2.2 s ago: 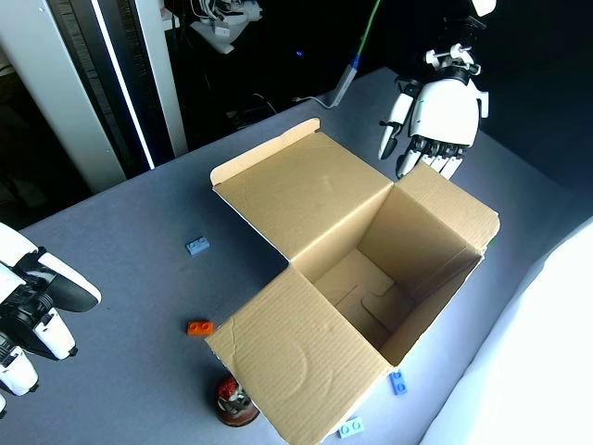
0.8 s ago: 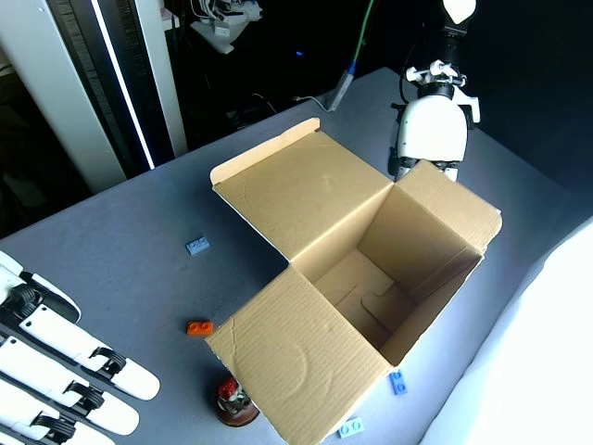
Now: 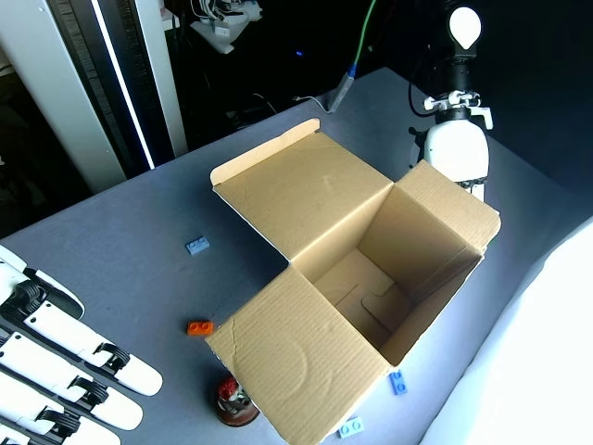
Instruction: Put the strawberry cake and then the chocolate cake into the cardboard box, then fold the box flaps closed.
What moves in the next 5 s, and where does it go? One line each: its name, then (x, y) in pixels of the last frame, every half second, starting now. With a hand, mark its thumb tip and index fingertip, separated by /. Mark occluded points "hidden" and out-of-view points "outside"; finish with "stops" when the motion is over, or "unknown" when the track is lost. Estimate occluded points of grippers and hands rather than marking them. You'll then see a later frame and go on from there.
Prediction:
cream and red strawberry cake: hidden hidden hidden hidden hidden hidden hidden hidden (459, 175) (479, 170) (500, 160)
left robot hand: (81, 313)/(158, 386) (85, 310)/(161, 383) (83, 310)/(160, 382) (86, 307)/(163, 379) (87, 305)/(162, 377) (90, 301)/(164, 375) (93, 299)/(167, 373) (92, 299)/(167, 373) stops
right robot hand: (417, 182)/(430, 217) (418, 185)/(432, 220) (417, 190)/(430, 221) (415, 194)/(426, 216) (415, 196)/(426, 215) (414, 197)/(424, 215) (420, 190)/(433, 210) (433, 181)/(450, 202) (448, 173)/(470, 196) (466, 168)/(491, 194) (486, 160)/(508, 187)

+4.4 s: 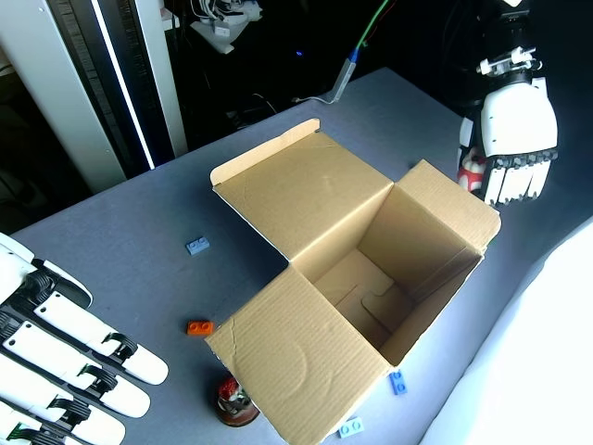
cream and red strawberry cake: (474, 172) (496, 162) (508, 153) (494, 150) (463, 158) (433, 175) (406, 193) (400, 226) (360, 279) (361, 301) (355, 330)
left robot hand: (89, 303)/(163, 375) (90, 303)/(164, 375) (90, 303)/(165, 374) (91, 304)/(167, 377) (93, 305)/(166, 385) (92, 307)/(160, 390) (90, 309)/(159, 393) (89, 313)/(153, 407) (89, 316)/(152, 411) (100, 327)/(158, 428) (133, 341)/(180, 443)
right robot hand: (462, 170)/(487, 196) (482, 162)/(505, 189) (494, 154)/(514, 182) (482, 149)/(497, 179) (453, 155)/(459, 188) (424, 170)/(419, 205) (396, 184)/(377, 226) (386, 212)/(366, 258) (369, 222)/(358, 293) (377, 218)/(387, 308) (413, 194)/(462, 286)

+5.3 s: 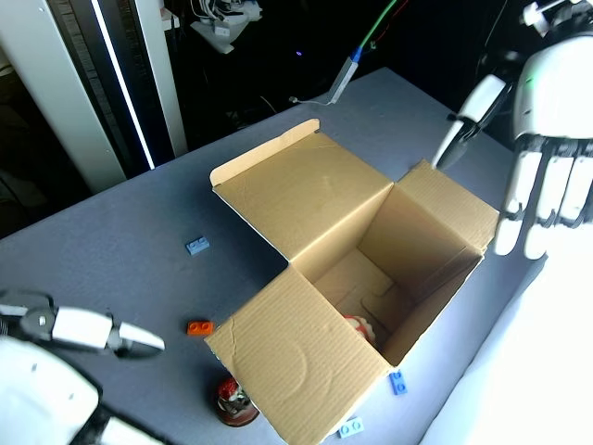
brown chocolate cake: (237, 400) (237, 400) (237, 400) (237, 400) (237, 400) (235, 395) (217, 390) (163, 411) (117, 432) hidden hidden
left robot hand: (162, 347)/(199, 443) (190, 356)/(249, 443) (199, 376)/(264, 442) (217, 375)/(275, 430) (227, 374)/(275, 417) (224, 371)/(259, 403) (208, 370)/(234, 401) (165, 390)/(183, 424) (130, 408)/(147, 443) (246, 336)/(288, 382) (333, 279)/(372, 304)
right robot hand: (436, 167)/(502, 251) (439, 134)/(496, 206) (439, 133)/(490, 197) (436, 141)/(487, 201) (431, 147)/(478, 202) (422, 151)/(464, 196) (409, 148)/(447, 189) (395, 141)/(430, 181) (387, 135)/(420, 176) (384, 132)/(415, 173) (383, 131)/(414, 172)

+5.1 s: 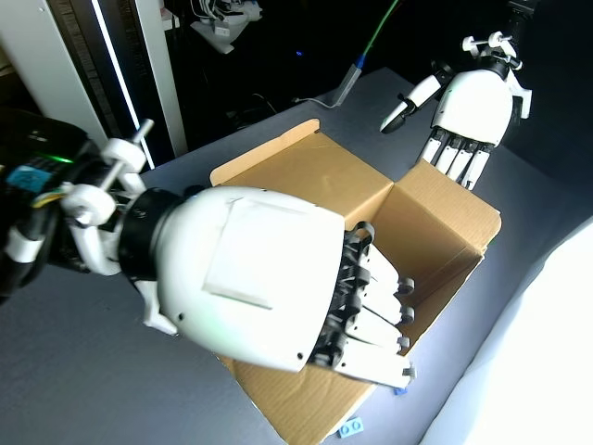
cream and red strawberry cake: hidden (355, 334) (355, 334) hidden hidden hidden (344, 294) stops
left robot hand: (347, 269)/(385, 288) (373, 248)/(407, 262) (375, 255)/(407, 268) (382, 249)/(427, 267) (392, 235)/(459, 262) (347, 228)/(446, 308) (269, 263)/(368, 384) (194, 328)/(253, 443) (171, 335)/(214, 442) (172, 328)/(212, 425) (200, 321)/(241, 398)
right robot hand: (383, 131)/(414, 172) (382, 132)/(412, 173) (381, 132)/(411, 175) (381, 133)/(411, 175) (382, 134)/(413, 175) (391, 140)/(427, 181) (400, 140)/(441, 183) (400, 133)/(439, 190) (385, 134)/(414, 205) (364, 145)/(383, 217) (353, 157)/(368, 228)

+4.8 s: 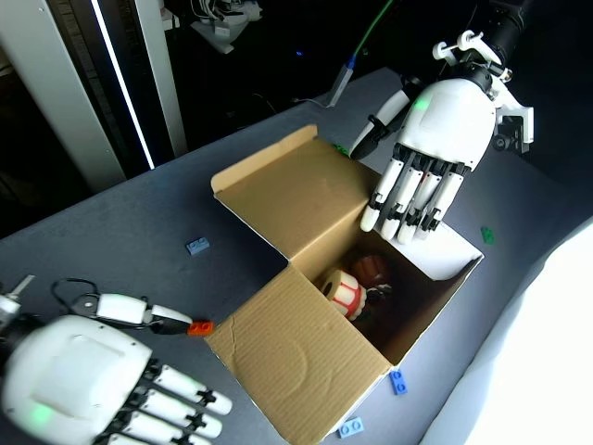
cardboard box: (346, 283) (346, 284) (348, 272) (350, 261) (352, 259) (353, 263) (354, 265) (352, 261) (350, 256) (350, 254) (350, 246)
left robot hand: (190, 324)/(229, 407) (216, 317)/(259, 386) (244, 282)/(301, 353) (272, 248)/(343, 321) (286, 233)/(356, 301) (290, 232)/(351, 289) (292, 231)/(347, 279) (251, 245)/(310, 337) (211, 262)/(271, 390) (177, 286)/(225, 423) (158, 301)/(199, 442)
right robot hand: (352, 157)/(366, 228) (354, 159)/(371, 229) (381, 147)/(405, 217) (407, 136)/(439, 205) (408, 128)/(436, 195) (392, 123)/(410, 185) (378, 120)/(386, 177) (362, 112)/(361, 173) (343, 106)/(336, 169) (314, 100)/(313, 163) (300, 95)/(304, 156)

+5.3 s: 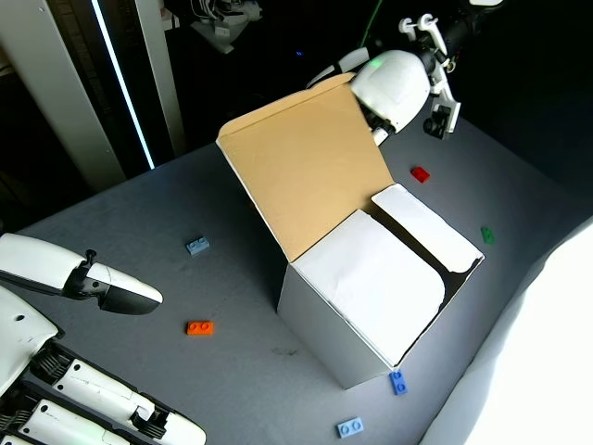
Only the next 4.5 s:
cardboard box: (350, 236) (378, 260) (387, 281) (384, 286) stops
left robot hand: (159, 299)/(202, 439) (159, 299)/(202, 439) (158, 302)/(201, 441) (158, 302)/(203, 441) (159, 301)/(203, 440) (159, 302)/(203, 439) (159, 301)/(204, 437) (159, 301)/(194, 423) (156, 308)/(164, 399) (153, 316)/(133, 376)
right robot hand: (303, 92)/(313, 151) (335, 83)/(337, 150) (358, 110)/(374, 187) (371, 153)/(396, 237) (371, 174)/(400, 258) (385, 164)/(419, 245) (407, 130)/(442, 204) (401, 108)/(427, 171) (396, 107)/(418, 155) (390, 107)/(409, 139)

